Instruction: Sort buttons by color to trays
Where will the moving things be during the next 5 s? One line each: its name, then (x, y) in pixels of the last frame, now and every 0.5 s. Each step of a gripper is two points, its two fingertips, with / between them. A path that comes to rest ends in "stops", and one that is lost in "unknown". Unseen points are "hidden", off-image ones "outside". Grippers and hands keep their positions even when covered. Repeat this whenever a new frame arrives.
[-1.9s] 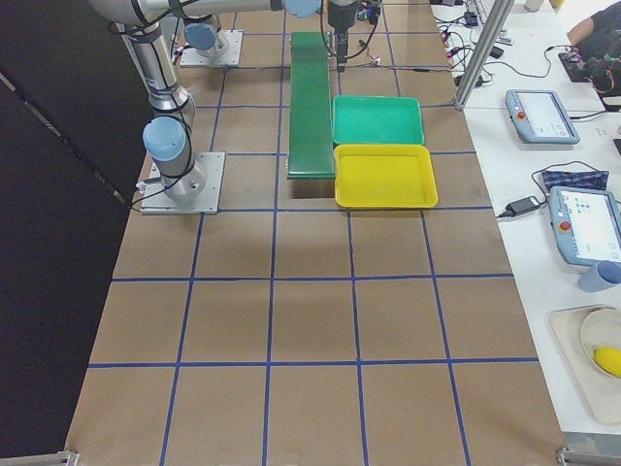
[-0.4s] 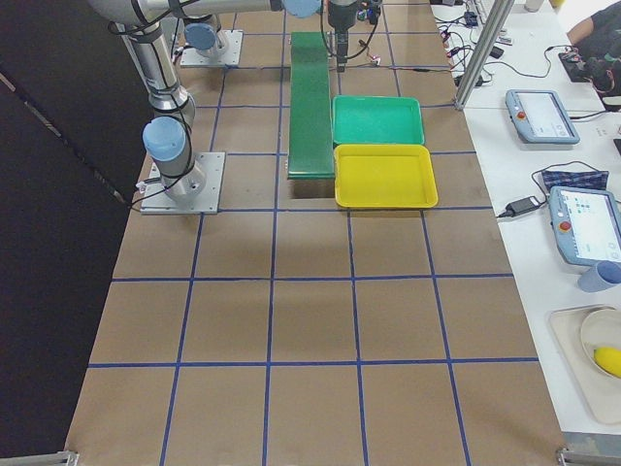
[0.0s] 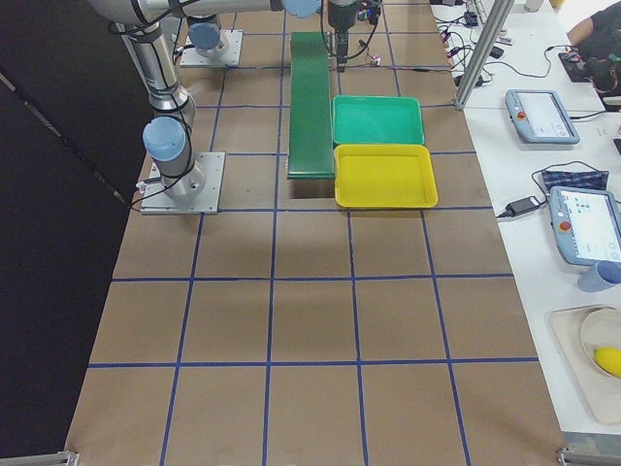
robot's left gripper: outside outside outside outside/(338, 4) (340, 4)/(331, 11) (336, 7)/(330, 12) (331, 2)/(328, 5) (318, 2)/(317, 6) (310, 24)/(311, 30) (309, 33)/(310, 40) (314, 23)/(316, 35)

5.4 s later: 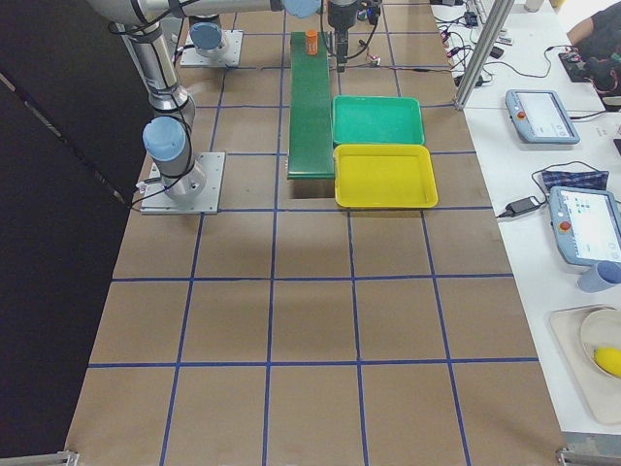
orange cylinder: (311, 42) (311, 45) (311, 48) (311, 50) (311, 53) (311, 56) (311, 58) (311, 61) (311, 64) (312, 67) (312, 70)
robot's left gripper: (334, 7)/(336, 18) outside/(357, 8) (369, 3)/(372, 13) (371, 8)/(374, 17) (370, 11)/(373, 20) (370, 10)/(374, 19) (370, 9)/(374, 19) (370, 14)/(374, 23) stops

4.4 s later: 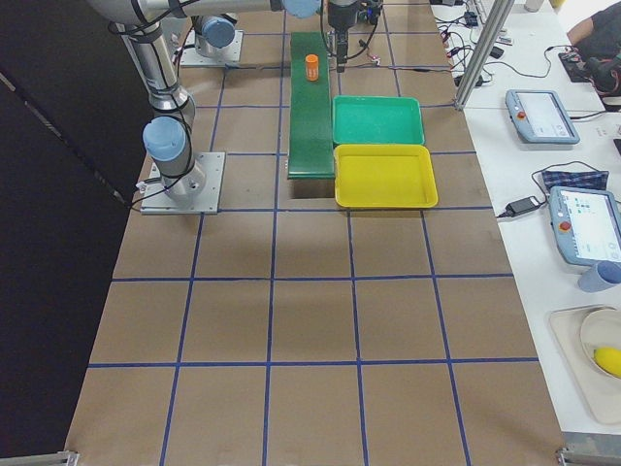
orange cylinder: (311, 67) (312, 70) (312, 72) (312, 75) (312, 79) (312, 82) (312, 86) (312, 90) (312, 93) (312, 95) (312, 98)
yellow push button: hidden hidden hidden hidden hidden (317, 36) (316, 42) (315, 48) (314, 53) stops
robot's left gripper: (370, 12)/(374, 21) (369, 16)/(373, 24) (365, 18)/(368, 25) (367, 12)/(369, 19) (343, 17)/(342, 25) (316, 34)/(315, 42) (313, 41)/(313, 51) (323, 23)/(324, 33) (340, 0)/(343, 10) outside outside/(336, 3)

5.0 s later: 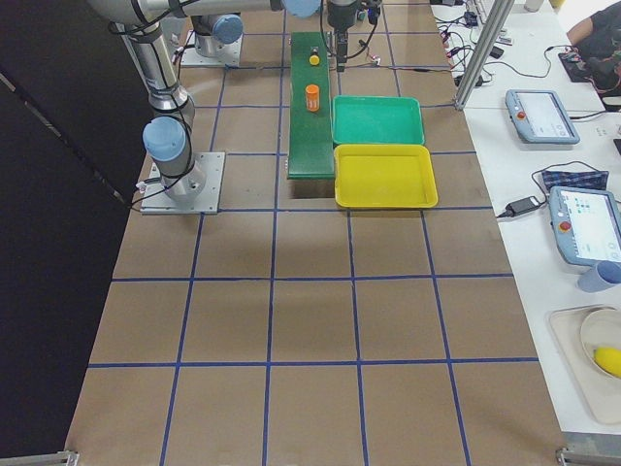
orange cylinder: (312, 98) (312, 101) (312, 105) (312, 108) (312, 110) (313, 113) (313, 117) (313, 121) (313, 123) (313, 127) (313, 131)
yellow push button: (314, 57) (314, 60) (314, 63) (314, 65) (314, 67) (314, 68) hidden hidden (315, 80) hidden hidden
robot's left gripper: outside/(335, 3) (331, 3)/(331, 9) (326, 2)/(326, 6) outside (308, 11)/(308, 15) (306, 28)/(306, 33) (305, 36)/(306, 42) (315, 18)/(316, 28) (321, 1)/(324, 11) stops
robot's right gripper: (340, 52)/(341, 71) (340, 52)/(341, 71) (338, 53)/(339, 72) (337, 52)/(338, 70) (337, 60)/(338, 79) (323, 87)/(324, 103) (307, 92)/(317, 109) (296, 108)/(319, 116) (296, 114)/(321, 115) (295, 122)/(321, 122) (299, 127)/(324, 127)

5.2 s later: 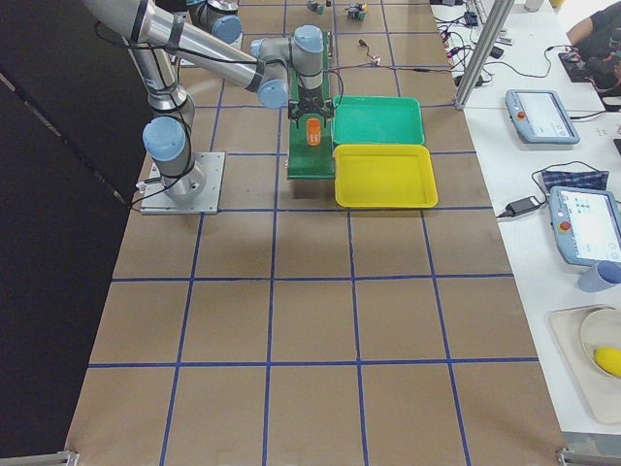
orange cylinder: (313, 132) (313, 135) (313, 139) (314, 143) (314, 147) (314, 151) (314, 155) (314, 158) (314, 165) (314, 180) (314, 196)
robot's left gripper: (323, 3)/(326, 11) (321, 4)/(323, 13) (318, 5)/(321, 13) (315, 2)/(315, 10) (313, 6)/(309, 13) (313, 9)/(311, 12) (326, 7)/(323, 10) (318, 31)/(313, 32) (317, 43)/(308, 45) (338, 11)/(321, 19) outside/(343, 3)

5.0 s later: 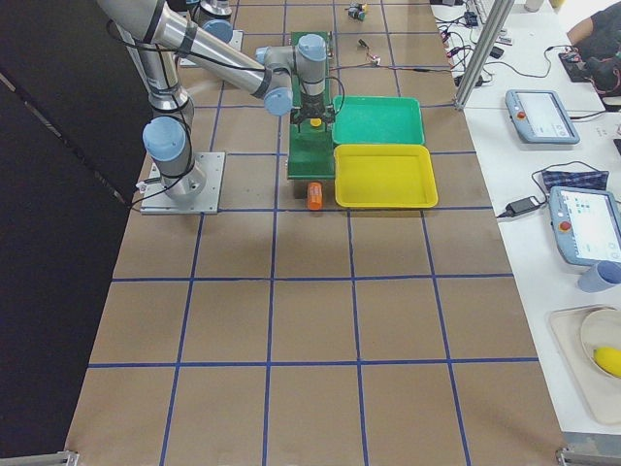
yellow push button: (315, 118) (315, 121) (315, 124) (315, 127) (314, 130) (317, 131) (339, 150) (363, 172) (373, 182) stops
green push button: (356, 14) (356, 14) (356, 14) (356, 14) (356, 14) (355, 14) (346, 18) (335, 23) hidden hidden hidden
robot's left gripper: outside/(343, 3) outside/(349, 6) (356, 9)/(346, 15) (356, 14)/(345, 20) (358, 15)/(347, 22) (354, 20)/(347, 25) (353, 18)/(348, 21) (334, 27)/(326, 30) (319, 45)/(310, 46) (315, 53)/(305, 54) (328, 33)/(308, 38)
robot's right gripper: (300, 132)/(325, 132) (300, 132)/(325, 132) (300, 132)/(325, 132) (300, 132)/(324, 132) (304, 134)/(322, 134) (316, 134)/(325, 134) (352, 155)/(361, 154) (371, 178)/(381, 177) (356, 167)/(382, 165) (324, 152)/(351, 150) (299, 145)/(325, 143)

